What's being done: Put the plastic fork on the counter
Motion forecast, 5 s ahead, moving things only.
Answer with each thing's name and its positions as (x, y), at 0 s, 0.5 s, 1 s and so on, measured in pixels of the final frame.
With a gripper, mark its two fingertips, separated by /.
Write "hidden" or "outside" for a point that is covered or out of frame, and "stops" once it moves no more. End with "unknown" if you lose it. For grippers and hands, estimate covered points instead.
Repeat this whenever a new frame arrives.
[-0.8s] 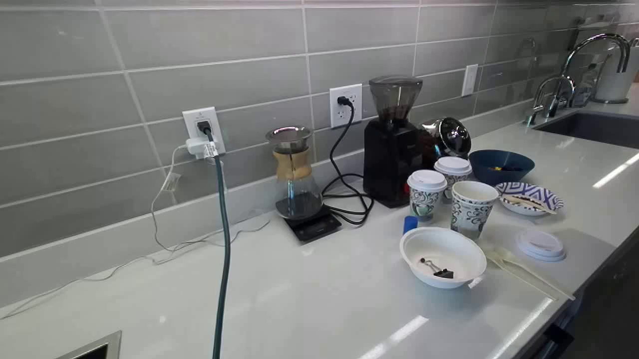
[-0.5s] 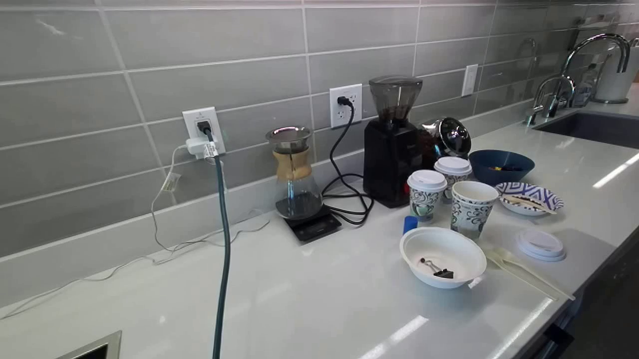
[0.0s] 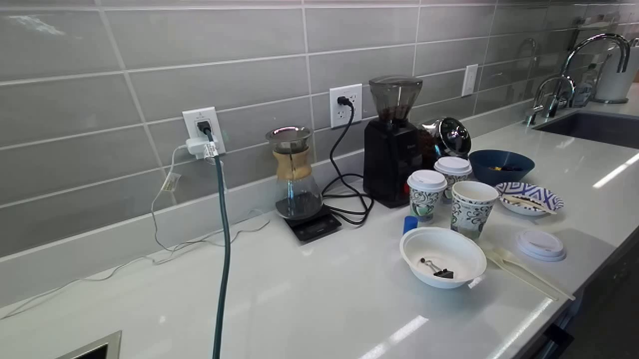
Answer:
cream plastic fork: (528, 203) (528, 203) (528, 203) (528, 203) (528, 203) (529, 203) (529, 203) (531, 199) (538, 186) (541, 215) (548, 248)
gripper: outside outside/(615, 196) (593, 202)/(546, 192) (564, 184)/(525, 186) (557, 186)/(524, 194) (545, 196)/(525, 201) (539, 202)/(525, 206) (536, 199)/(531, 200) (541, 187)/(536, 187) (539, 216)/(535, 216) (543, 245)/(539, 245)

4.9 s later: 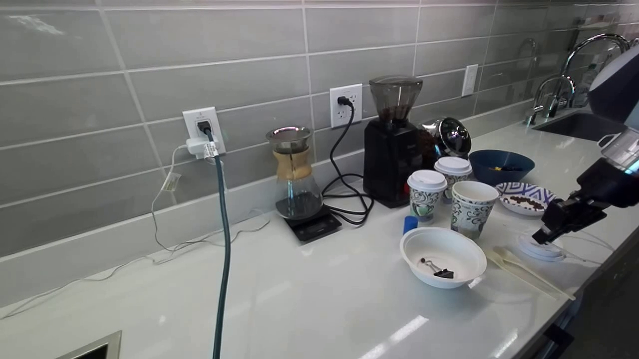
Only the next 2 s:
cream plastic fork: (547, 245) (552, 263) (535, 263) (532, 266) (533, 271)
gripper: (542, 242)/(538, 242) (546, 261)/(542, 261) (536, 260)/(533, 260) (538, 257)/(530, 258) (548, 243)/(528, 245)

